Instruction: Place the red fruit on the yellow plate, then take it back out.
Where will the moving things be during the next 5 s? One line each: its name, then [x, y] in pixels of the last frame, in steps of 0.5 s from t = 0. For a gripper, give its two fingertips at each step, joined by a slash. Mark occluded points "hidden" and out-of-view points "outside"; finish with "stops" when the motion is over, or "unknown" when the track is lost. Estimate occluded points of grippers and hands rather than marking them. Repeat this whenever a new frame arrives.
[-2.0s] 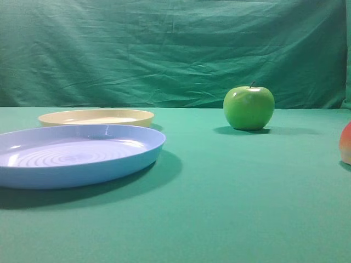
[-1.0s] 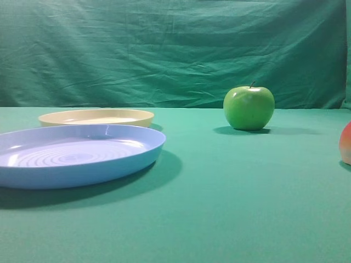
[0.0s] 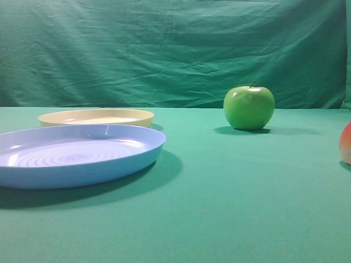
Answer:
red fruit: [349, 143] [349, 143] [349, 143] [349, 143] [349, 143] [349, 143] [334, 125] [272, 50] [210, 19] [149, 37] [114, 75]
black robot gripper: outside outside outside outside outside [340, 127]/[350, 120] [326, 138]/[337, 131] [258, 60]/[280, 56] [194, 27]/[220, 23] [135, 41]/[157, 38] [101, 75]/[126, 72]

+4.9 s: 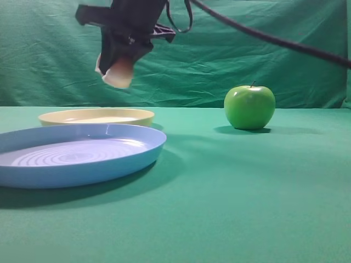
red fruit: [115, 70] [110, 93] [106, 110] stops
black robot gripper: [103, 73]/[124, 70] [95, 79]/[131, 78] [99, 55]/[136, 59] outside outside outside outside outside outside outside outside

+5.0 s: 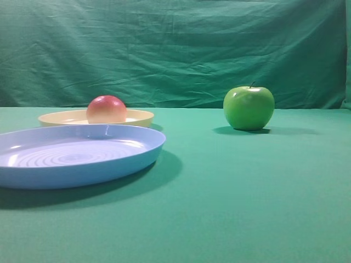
black robot gripper: outside outside outside outside outside outside outside [152, 15]/[161, 19] [111, 60]/[125, 62] [87, 91]/[128, 91] [93, 110]/[123, 106]

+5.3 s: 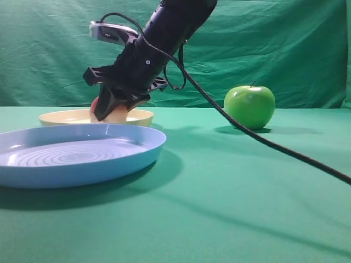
red fruit: [109, 110] [120, 17] [194, 21] [269, 26] [344, 30] [350, 104] [349, 137] hidden hidden hidden hidden
black robot gripper: [99, 119]/[118, 114] [110, 18]/[130, 14] [188, 21]/[204, 18] [265, 23]/[277, 22] [343, 26]/[350, 26] outside [348, 140]/[350, 140] [328, 87]/[350, 87] outside outside outside

